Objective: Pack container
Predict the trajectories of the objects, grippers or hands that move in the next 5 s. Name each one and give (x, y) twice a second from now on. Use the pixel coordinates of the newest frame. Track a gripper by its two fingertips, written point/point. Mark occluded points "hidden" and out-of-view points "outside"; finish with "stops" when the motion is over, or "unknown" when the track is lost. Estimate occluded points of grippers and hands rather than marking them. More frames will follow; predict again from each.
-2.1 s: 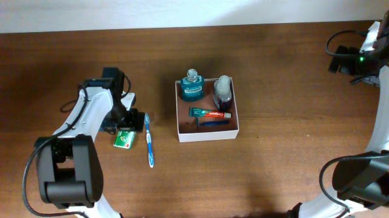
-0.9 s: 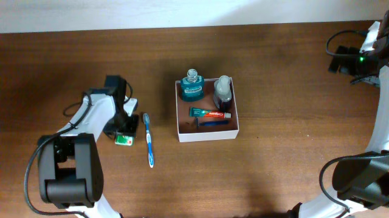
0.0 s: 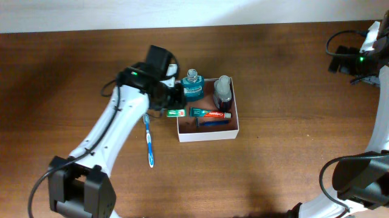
green soap box: (176, 105) (193, 111) (193, 116) (188, 121) stops
blue and white toothbrush: (149, 140) (149, 140) (149, 140) (149, 140) (149, 140) (149, 140) (149, 140) (149, 140) (150, 131) (160, 112) (190, 112)
robot's left gripper: (174, 104)/(187, 103) (188, 108)/(202, 108) (188, 113)/(201, 114) (184, 116)/(201, 117) (154, 107)/(173, 106) (139, 130)/(156, 127) (142, 140)/(158, 136) (148, 138)/(153, 137) (145, 140)/(147, 140) (160, 105)/(161, 105) (196, 104)/(197, 105)

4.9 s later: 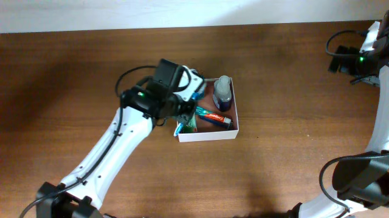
blue and white toothbrush: (189, 112) (193, 113) (197, 115) (200, 114) (202, 113) stops
robot's left gripper: (191, 106)/(192, 107) (202, 99)/(204, 100) (200, 105)/(201, 106) (195, 99)/(207, 109) (141, 61)/(163, 65) (111, 62)/(142, 61) stops
robot's right gripper: (331, 66)/(364, 77) (331, 66)/(364, 77) (331, 66)/(364, 77) (331, 66)/(364, 77) (331, 66)/(364, 77) (331, 66)/(364, 77) (331, 66)/(364, 77) (336, 41)/(370, 51) (324, 25)/(374, 22) (298, 101)/(340, 96) (281, 125)/(317, 121)

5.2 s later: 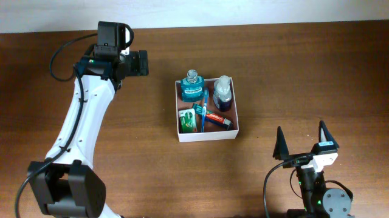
robot's left gripper: (110, 62)/(142, 61) (110, 62)/(142, 61) (110, 62)/(142, 61) (110, 62)/(142, 61) (110, 62)/(142, 61) (111, 62)/(142, 61) (91, 58)/(132, 58) (28, 140)/(80, 132) (46, 135)/(90, 126) (83, 130)/(119, 128) (95, 136)/(128, 134)
robot's right gripper: (280, 127)/(315, 123) (273, 134)/(306, 130) (270, 142)/(300, 139) stops

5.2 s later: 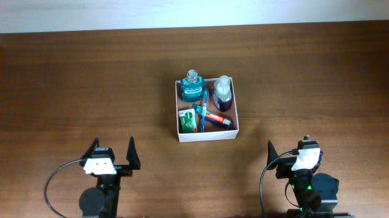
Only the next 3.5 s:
robot's right gripper: (270, 142)/(300, 139) (270, 142)/(300, 139) (270, 142)/(300, 139) (274, 136)/(306, 134) (292, 125)/(327, 128) (284, 130)/(317, 133) stops

